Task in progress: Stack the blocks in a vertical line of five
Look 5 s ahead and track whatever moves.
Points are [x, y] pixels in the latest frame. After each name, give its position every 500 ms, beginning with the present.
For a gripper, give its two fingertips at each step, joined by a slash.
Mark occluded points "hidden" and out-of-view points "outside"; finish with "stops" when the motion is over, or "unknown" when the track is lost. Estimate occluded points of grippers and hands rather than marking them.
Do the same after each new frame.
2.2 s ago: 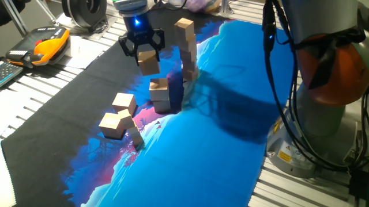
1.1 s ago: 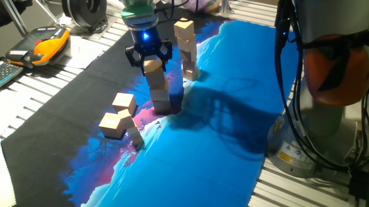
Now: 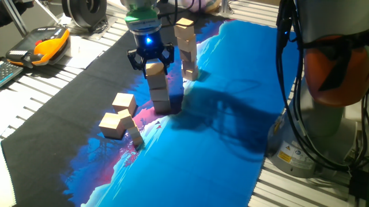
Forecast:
gripper: [147, 76]/[165, 73] [147, 77]/[165, 75] [147, 77]/[165, 75] [147, 77]/[165, 75] [147, 77]/[165, 75] [143, 75]/[166, 72] [139, 70]/[166, 66] [141, 62]/[160, 59] [147, 61]/[154, 59] [151, 60]/[151, 60] [144, 64]/[147, 64]

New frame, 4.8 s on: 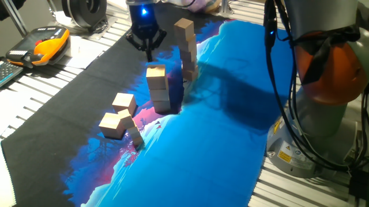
gripper: [150, 61]/[150, 61] [142, 65]/[144, 65] [147, 61]/[147, 61] [147, 61]/[147, 61] [148, 61]/[148, 61] [148, 61]/[148, 61] [144, 64]/[144, 64] [137, 70]/[137, 70] [128, 81]/[131, 81] [120, 86]/[128, 86] [113, 93]/[127, 93]

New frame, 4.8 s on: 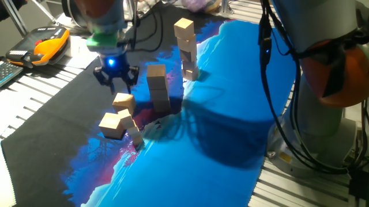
plain wooden cube: [125, 104] [125, 104] [125, 104] [125, 104] [124, 104] [122, 104] [122, 101] [124, 92] [123, 88] stops
gripper: [115, 91]/[128, 92] [111, 96]/[126, 96] [108, 97]/[129, 97] [107, 98]/[132, 99] [109, 100]/[133, 101] [112, 103]/[131, 103] [113, 101]/[129, 101] [114, 93]/[131, 92] [113, 86]/[131, 86] [112, 89]/[129, 90] [112, 88]/[129, 90]

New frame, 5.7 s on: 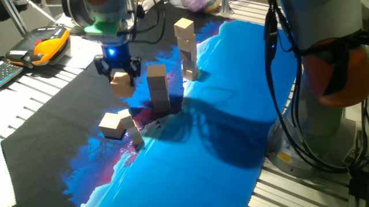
plain wooden cube: [123, 85] [126, 76] [129, 70] [131, 66] [138, 61] [144, 57] [148, 58] [149, 61] [149, 61] stops
gripper: [114, 82]/[132, 84] [117, 73]/[136, 74] [120, 67]/[139, 68] [122, 63]/[141, 64] [126, 57]/[146, 58] [135, 55]/[154, 54] [139, 57]/[158, 55] [140, 61]/[158, 59] [140, 60]/[158, 59] [141, 60]/[159, 58] [143, 60]/[162, 58]

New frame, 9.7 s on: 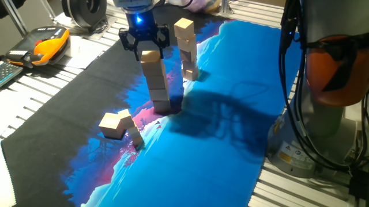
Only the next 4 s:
gripper: [140, 58]/[161, 57] [140, 58]/[161, 57] [140, 58]/[161, 57] [139, 58]/[162, 56] [136, 57]/[164, 55] [134, 51]/[162, 48] [130, 47]/[153, 46] [133, 50]/[146, 49] [138, 50]/[140, 50]

